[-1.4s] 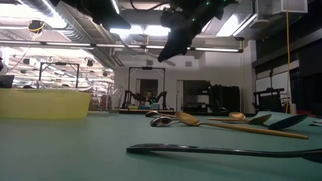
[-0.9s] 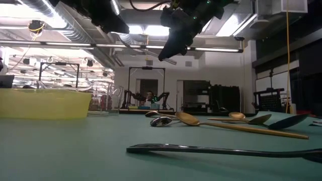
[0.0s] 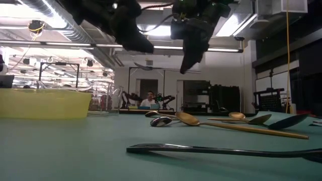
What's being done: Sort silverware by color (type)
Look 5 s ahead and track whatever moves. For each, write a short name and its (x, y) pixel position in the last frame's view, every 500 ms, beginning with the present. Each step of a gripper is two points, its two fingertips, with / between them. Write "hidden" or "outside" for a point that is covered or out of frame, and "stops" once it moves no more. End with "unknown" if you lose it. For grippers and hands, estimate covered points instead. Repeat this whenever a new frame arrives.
translucent grey plastic spoon: (162, 69) (163, 68) (165, 68) (164, 66) (163, 67) (162, 69) (162, 69) (162, 69) (162, 69) (162, 69) (151, 61)
robot's left gripper: (154, 52)/(154, 49) (167, 63)/(168, 61) (167, 64)/(168, 61) (168, 66)/(168, 64) (163, 73)/(163, 71) (162, 74)/(163, 72) (162, 73)/(162, 72) (162, 73)/(162, 73) (163, 73)/(163, 72) (163, 73)/(163, 72) (162, 67)/(162, 66)
robot's right gripper: (182, 71)/(182, 71) (187, 72)/(187, 72) (187, 68)/(187, 68) (184, 66)/(184, 66) (185, 66)/(185, 66) (185, 66)/(185, 67) (185, 67)/(185, 67) (185, 67)/(185, 67) (184, 66)/(184, 69) (195, 58)/(195, 61) (217, 42)/(216, 45)

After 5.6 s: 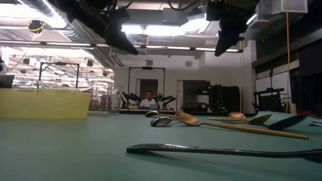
translucent grey plastic spoon: (134, 50) (109, 56) (90, 62) (79, 72) (74, 86) (78, 94) (80, 100) (80, 103) (81, 106) (84, 111) (84, 111)
robot's left gripper: (137, 53)/(137, 53) (107, 58)/(107, 58) (91, 67)/(91, 67) (84, 77)/(84, 77) (81, 90)/(81, 90) (81, 95)/(81, 95) (80, 105)/(80, 105) (80, 107)/(79, 107) (79, 107)/(79, 108) (79, 107)/(78, 108) (84, 100)/(83, 101)
robot's right gripper: (216, 53)/(216, 56) (209, 52)/(209, 55) stops

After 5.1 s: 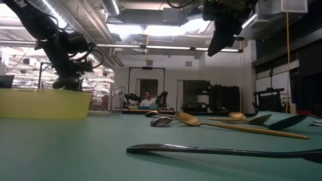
robot's left gripper: (84, 99)/(84, 100) (88, 83)/(88, 84) (95, 69)/(95, 70) (103, 59)/(103, 59) (108, 47)/(107, 47) stops
robot's right gripper: (209, 52)/(209, 55) (209, 52)/(209, 55) (209, 52)/(209, 55) (209, 52)/(209, 55) (210, 53)/(210, 56) (228, 68)/(231, 69) (229, 74)/(233, 74) (231, 86)/(236, 85) (232, 92)/(236, 91) (235, 111)/(240, 110) (237, 113)/(243, 111)

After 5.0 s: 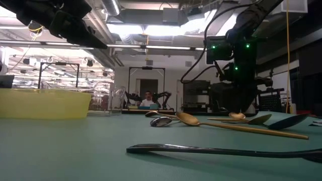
gold spoon: (241, 117) (241, 117) (241, 117) (240, 118) (231, 116) (222, 114) (213, 112) (198, 95) (183, 77) (168, 60) (173, 63)
robot's left gripper: (107, 47)/(106, 47) (107, 47)/(106, 47) (107, 47)/(106, 47) (107, 47)/(106, 47) (107, 47)/(106, 47) (107, 47)/(106, 47) (107, 47)/(106, 47) (107, 47)/(106, 47) (107, 46)/(106, 45) (111, 42)/(110, 35) (127, 40)/(128, 29)
robot's right gripper: (237, 113)/(243, 111) (238, 115)/(243, 114) (239, 122)/(244, 120) (240, 122)/(241, 122) (239, 122)/(239, 122) (237, 121)/(237, 121) (207, 112)/(207, 112) (185, 97)/(185, 97) (163, 66)/(163, 66) (161, 57)/(161, 57) (170, 64)/(170, 64)

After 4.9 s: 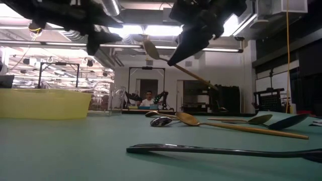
gold spoon: (174, 64) (169, 59) (160, 51) (157, 48) (155, 47) (155, 48) (154, 50) (148, 53) (111, 66) (72, 80) (52, 85)
robot's left gripper: (123, 39)/(124, 28) (140, 54)/(142, 42) (156, 48)/(157, 34) (154, 57)/(156, 44) (154, 57)/(156, 43) (155, 53)/(156, 49) (156, 52)/(156, 50) (149, 56)/(150, 55) (105, 67)/(105, 66) (75, 81)/(75, 81) (52, 88)/(52, 88)
robot's right gripper: (170, 63)/(170, 63) (169, 61)/(169, 61) (162, 54)/(162, 54) (160, 52)/(160, 52) (157, 48)/(157, 48) (157, 49)/(157, 49) (158, 49)/(157, 48) (167, 40)/(164, 36) (181, 33)/(178, 29) stops

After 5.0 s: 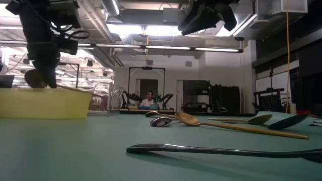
gold spoon: (52, 85) (46, 90) (39, 94) (33, 99) hidden hidden hidden hidden hidden hidden hidden
robot's left gripper: (52, 88)/(52, 88) (42, 90)/(42, 90) (39, 93)/(39, 93) (36, 96)/(36, 96) (38, 96)/(38, 97) (38, 96)/(38, 97) (42, 92)/(42, 92) (84, 63)/(86, 61) (121, 42)/(123, 39) (130, 51)/(131, 48) (138, 64)/(139, 61)
robot's right gripper: (182, 34)/(179, 30) (182, 34)/(179, 30) (182, 34)/(179, 31) (182, 34)/(179, 31) (182, 34)/(179, 31) (182, 34)/(179, 31) (182, 34)/(179, 31) (182, 34)/(179, 31) (181, 43)/(182, 42) (197, 60)/(197, 60) (220, 71)/(215, 70)

